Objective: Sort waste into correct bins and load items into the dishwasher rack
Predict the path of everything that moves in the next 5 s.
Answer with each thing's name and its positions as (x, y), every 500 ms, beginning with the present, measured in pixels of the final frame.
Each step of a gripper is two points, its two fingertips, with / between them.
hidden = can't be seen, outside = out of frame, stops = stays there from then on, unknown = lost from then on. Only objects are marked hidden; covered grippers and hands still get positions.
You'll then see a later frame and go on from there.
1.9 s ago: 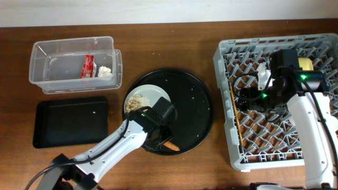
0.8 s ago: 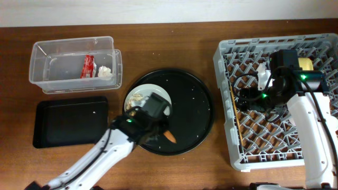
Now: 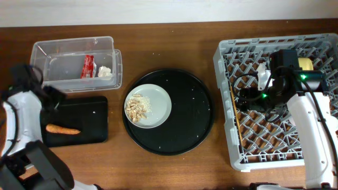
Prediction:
white plate: (148, 106) (148, 106) (148, 106) (131, 104) (114, 102) (104, 101) (98, 101) (92, 101) (127, 96) (147, 97) (155, 102)
beige food scraps: (137, 107) (137, 107) (137, 107) hidden hidden hidden hidden (90, 122) stops
robot's left gripper: (50, 118)/(61, 102) (154, 94)/(173, 95) (165, 107)/(175, 109) (158, 112)/(158, 112) (132, 102)/(132, 102) (123, 100)/(123, 100) (111, 102)/(111, 102) (92, 94)/(92, 94) (102, 91)/(102, 91) (183, 115)/(183, 115) (99, 94)/(122, 91)
robot's right gripper: (238, 105)/(262, 107) (238, 107)/(262, 109) (238, 108)/(262, 109) (238, 108)/(262, 110) (238, 108)/(262, 110) (239, 108)/(263, 110) (239, 110)/(263, 111) (240, 110)/(263, 112) (240, 112)/(264, 113) (240, 111)/(264, 113) (212, 100)/(235, 97)

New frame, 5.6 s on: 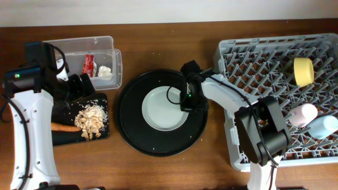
white plate: (165, 108) hidden (252, 74) stops
robot's left gripper: (66, 104)/(93, 91) (66, 104)/(93, 90) (67, 104)/(93, 90) (67, 100)/(94, 87) (99, 109)/(126, 109) (94, 120)/(123, 121) (95, 121)/(123, 122) (95, 121)/(123, 122) (95, 121)/(123, 122) (91, 126)/(120, 127) (94, 119)/(123, 122)
robot's right gripper: (187, 111)/(187, 111) (296, 54)/(296, 54) (280, 67)/(280, 67) (227, 75)/(257, 74) (230, 98)/(256, 100) (239, 122)/(268, 122) (238, 124)/(266, 122) (235, 117)/(263, 113) stops

